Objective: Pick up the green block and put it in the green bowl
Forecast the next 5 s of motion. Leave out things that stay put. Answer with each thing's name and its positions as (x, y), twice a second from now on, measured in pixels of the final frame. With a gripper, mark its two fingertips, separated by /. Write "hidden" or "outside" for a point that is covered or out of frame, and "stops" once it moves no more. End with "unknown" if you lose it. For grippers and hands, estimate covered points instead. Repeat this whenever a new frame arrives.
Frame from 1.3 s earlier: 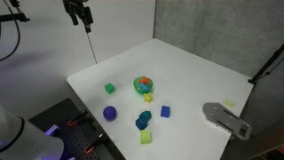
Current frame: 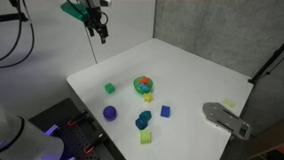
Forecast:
green block: (110, 88) (110, 88) (110, 88) (110, 88) (110, 88) (110, 88) (110, 88) (115, 80) (129, 71) (138, 74) (139, 79)
gripper: (103, 43)/(93, 37) (109, 57)/(99, 51) (110, 67)/(102, 62) (111, 79)/(104, 74) (112, 87)/(106, 81) (112, 89)/(106, 83) (112, 89)/(108, 86) (116, 82)/(113, 79) (130, 71)/(127, 69) (140, 73)/(137, 71) (141, 78)/(137, 75)

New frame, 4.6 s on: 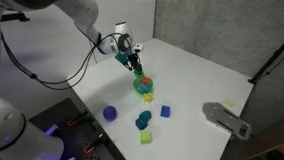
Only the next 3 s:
green block: (139, 75) (139, 79) stops
gripper: (140, 75)/(137, 72) (142, 78)/(137, 74) (143, 70)/(138, 65) (145, 61)/(140, 56) (144, 59)/(137, 53) (130, 55)/(124, 47) (119, 35)/(110, 29)

